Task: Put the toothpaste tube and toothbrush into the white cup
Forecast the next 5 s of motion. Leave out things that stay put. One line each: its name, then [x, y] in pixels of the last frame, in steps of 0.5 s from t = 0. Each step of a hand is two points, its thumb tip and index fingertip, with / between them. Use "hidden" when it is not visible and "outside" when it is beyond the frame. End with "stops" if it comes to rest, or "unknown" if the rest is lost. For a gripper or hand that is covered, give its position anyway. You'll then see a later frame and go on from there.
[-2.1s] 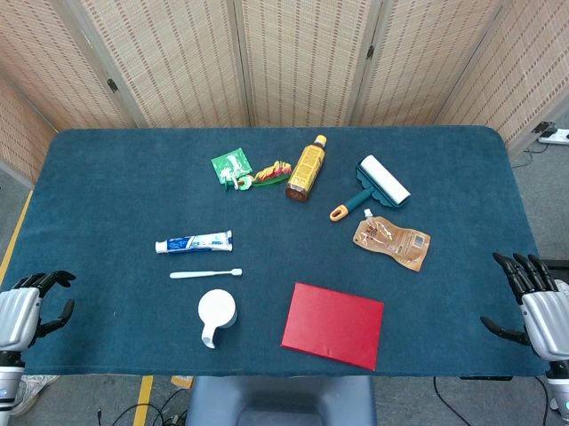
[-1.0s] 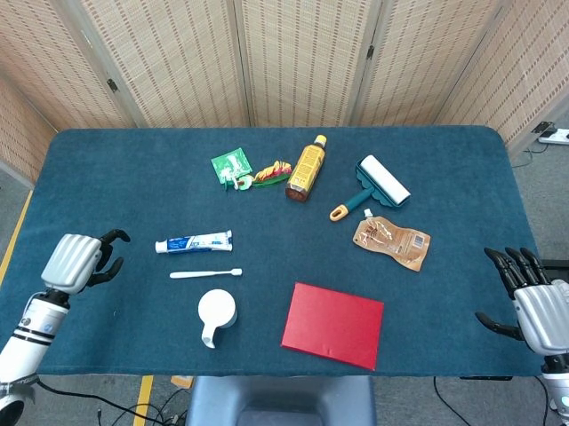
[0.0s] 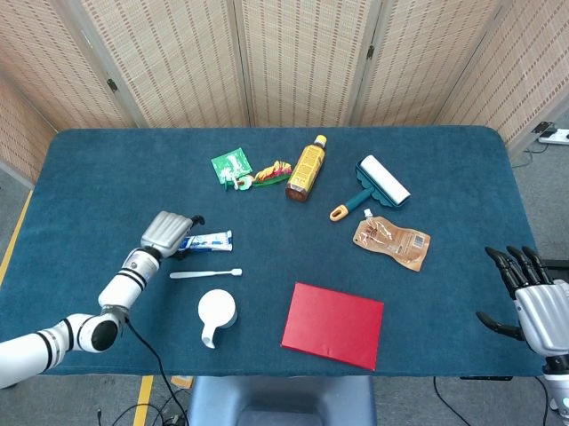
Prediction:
blue and white toothpaste tube: [195, 243] [195, 243] [196, 247] [196, 248] [196, 245] [194, 235] [201, 236] [194, 261] [199, 295] [206, 305] [211, 308]
left robot hand: [189, 249]/[203, 224] [200, 254]/[211, 231] [202, 260]/[213, 240] [202, 260]/[213, 241] [205, 255]/[213, 237] [206, 241]/[208, 224] [195, 241]/[197, 223] [186, 270]/[194, 248] [188, 307]/[202, 283] [195, 318]/[211, 294] [201, 320]/[216, 297]

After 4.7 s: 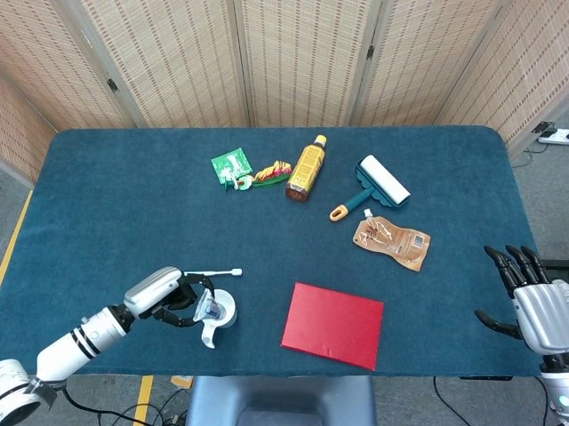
white toothbrush: [206, 273] [206, 273] [206, 273] [206, 273] [206, 273] [206, 273] [206, 273] [206, 273] [206, 273] [206, 278] [207, 288]
left robot hand: [198, 320]/[213, 296] [204, 319]/[218, 297] [207, 319]/[219, 299] [201, 314]/[219, 280] [169, 269]/[182, 231] [167, 254]/[175, 229] [185, 262]/[191, 249] [204, 277]/[214, 262] [211, 279]/[221, 265] [207, 284]/[217, 272] [204, 287]/[214, 273]

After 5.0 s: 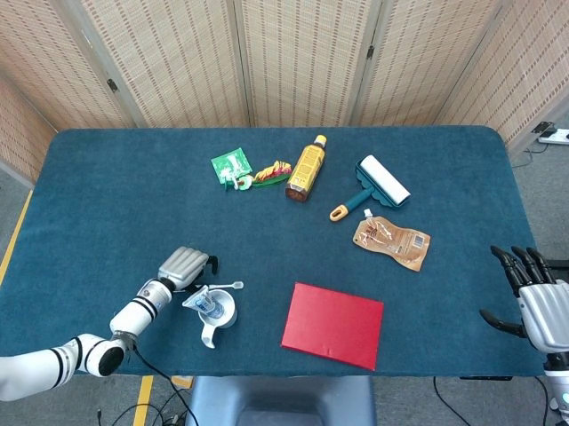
white toothbrush: [207, 288] [207, 287] [207, 286] [207, 285] [206, 283] [199, 273] [188, 259] [158, 246] [157, 258] [156, 269] [178, 289]
left robot hand: [204, 287]/[214, 273] [204, 289]/[215, 279] [205, 289]/[217, 280] [205, 287]/[214, 281] [204, 287]/[213, 280] [201, 277]/[205, 270] [193, 264]/[193, 256] [164, 249]/[162, 241] [162, 261]/[158, 254] [164, 278]/[160, 265] [183, 299]/[181, 286]
right robot hand: [481, 310]/[491, 246] [482, 310]/[493, 246] [483, 310]/[494, 246] [483, 310]/[494, 246] [484, 311]/[495, 247] [484, 310]/[495, 246] [483, 310]/[493, 246] [477, 306]/[486, 241] [475, 298]/[483, 233] [475, 295]/[483, 229] [476, 293]/[485, 228]

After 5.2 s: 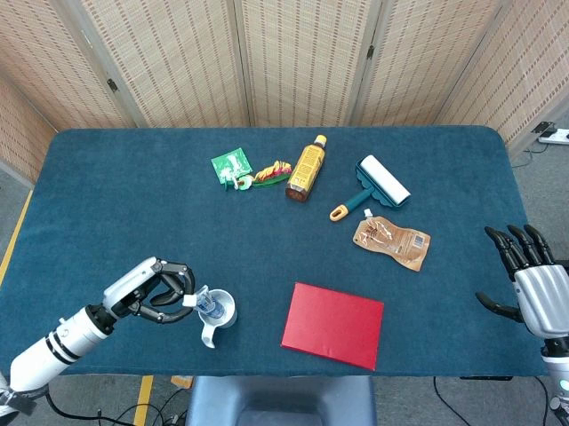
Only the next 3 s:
white toothbrush: [187, 296] [213, 312] [228, 318] [231, 315] [229, 313] [227, 303] [229, 304]
left robot hand: [191, 307]/[189, 295] [215, 321]/[214, 311] [235, 322]/[233, 314] [236, 319]/[234, 311] [232, 317]/[230, 308] [226, 318]/[236, 301] [203, 301]/[214, 276]
right robot hand: [477, 293]/[485, 227] [478, 294]/[488, 228] [482, 295]/[492, 230] [483, 295]/[494, 230] stops

